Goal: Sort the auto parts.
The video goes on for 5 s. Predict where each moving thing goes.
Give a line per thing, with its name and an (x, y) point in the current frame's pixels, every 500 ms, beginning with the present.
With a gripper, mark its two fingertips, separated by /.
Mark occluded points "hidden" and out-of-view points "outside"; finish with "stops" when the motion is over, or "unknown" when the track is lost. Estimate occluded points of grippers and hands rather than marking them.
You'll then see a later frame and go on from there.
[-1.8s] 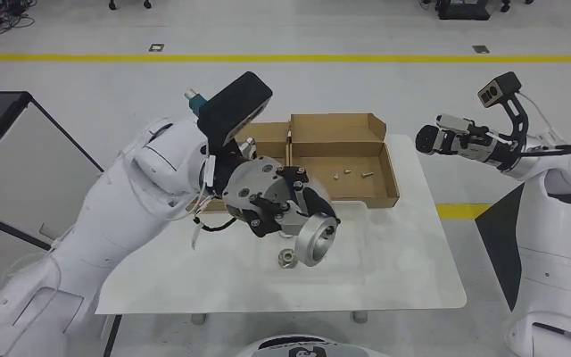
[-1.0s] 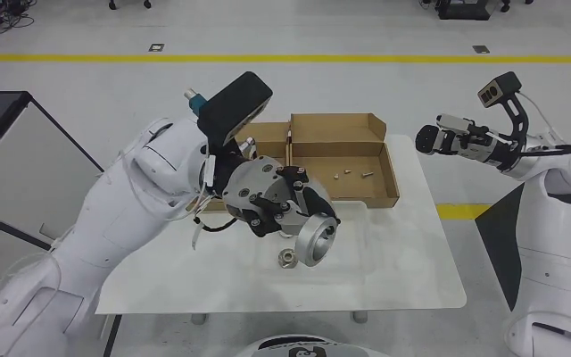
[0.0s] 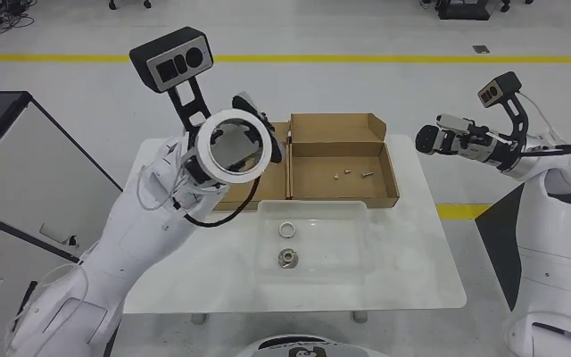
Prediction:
silver metal ring: (234, 146) (220, 148) (232, 145) (251, 143) (270, 141) (223, 130) (194, 123) (200, 125) (231, 133) (261, 141) (282, 149)
robot's left gripper: (267, 129)/(266, 130) (252, 133)/(251, 133) (282, 134)/(281, 135) (194, 101)/(192, 102) (298, 128)/(298, 129) (235, 112)/(234, 113) (226, 108)/(224, 109) (228, 107)/(226, 107) (302, 81)/(301, 81) (299, 126)/(299, 126) (276, 146)/(276, 146)

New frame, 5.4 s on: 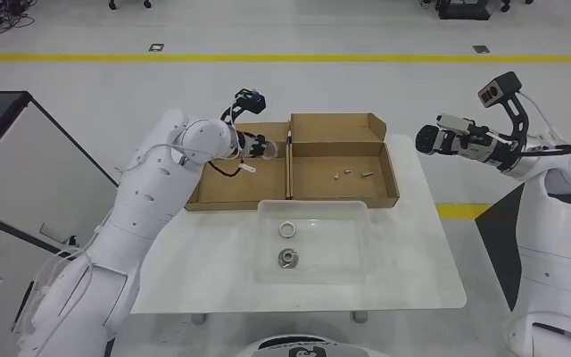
silver metal ring: (269, 150) (258, 161) (265, 170) (268, 172) (267, 174) (265, 180) (264, 184) stops
robot's left gripper: (264, 148)/(264, 148) (252, 159)/(252, 159) (259, 169)/(260, 169) (263, 171)/(263, 171) (263, 171)/(263, 171) (259, 179)/(259, 179) (258, 183)/(261, 184) (243, 166)/(279, 182) (250, 148)/(283, 171) (260, 190)/(287, 233) (265, 192)/(290, 238)

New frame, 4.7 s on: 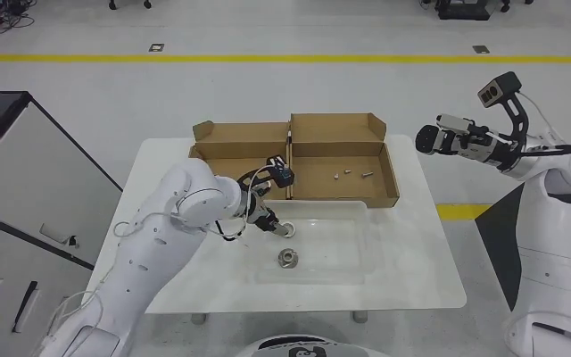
robot's left gripper: (260, 191)/(286, 235) (278, 204)/(299, 253) (278, 201)/(289, 252) (280, 216)/(286, 259) (285, 230)/(289, 267) (286, 240)/(290, 270) (285, 240)/(290, 271) (285, 243)/(289, 269) (284, 242)/(288, 269) (285, 241)/(288, 268) (285, 246)/(287, 265)

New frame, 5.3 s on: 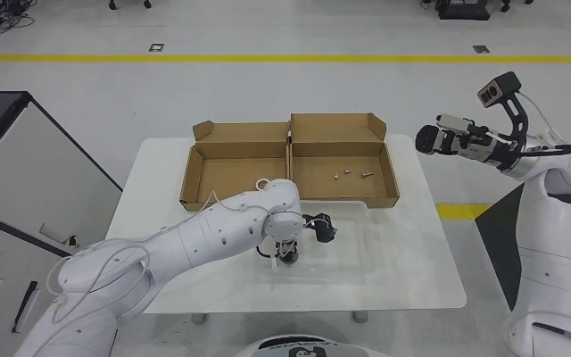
four-hole metal flange: (288, 254) (298, 254) (304, 248) (305, 234) (305, 220) (304, 214) (302, 209) (281, 193) (254, 173) (228, 154) (232, 154)
robot's left gripper: (286, 248)/(287, 257) (295, 248)/(296, 257) (300, 243)/(300, 253) (306, 241)/(307, 251) (304, 216)/(304, 224) (307, 196)/(302, 205) (308, 202)/(298, 214) (308, 202)/(298, 214) (289, 187)/(272, 198) (243, 153)/(217, 162) (275, 155)/(258, 163)

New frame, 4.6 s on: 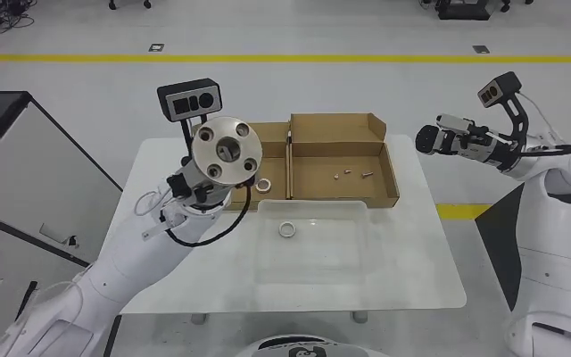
four-hole metal flange: (227, 151) (233, 155) (205, 148) (202, 145) (241, 157) (208, 150) (221, 136) (288, 106) (273, 124) (258, 143) (246, 158)
robot's left gripper: (246, 152)/(220, 160) (283, 161)/(268, 169) (216, 142)/(185, 151) (229, 148)/(203, 155) (264, 160)/(243, 169) (215, 149)/(187, 156) (247, 135)/(224, 140) (294, 110)/(287, 110) (279, 132)/(285, 133) (249, 147)/(257, 147) (239, 158)/(246, 159)

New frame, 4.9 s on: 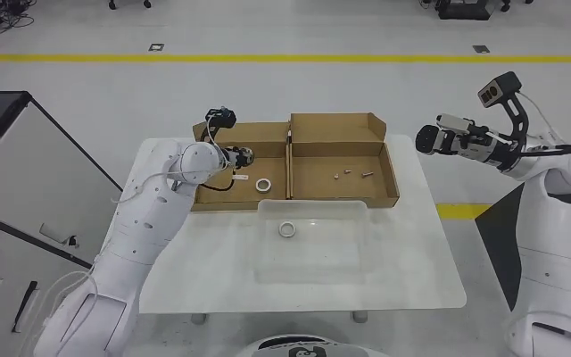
four-hole metal flange: (246, 157) (245, 163) (241, 171) (239, 173) (239, 176) stops
robot's left gripper: (239, 158)/(246, 158) (238, 162)/(245, 163) (237, 173)/(244, 173) (235, 174)/(242, 174) (236, 174)/(243, 175) (231, 178)/(245, 179) (221, 161)/(263, 162) (236, 165)/(275, 186) (245, 175)/(281, 207) (269, 179)/(291, 229) (292, 200)/(297, 250)

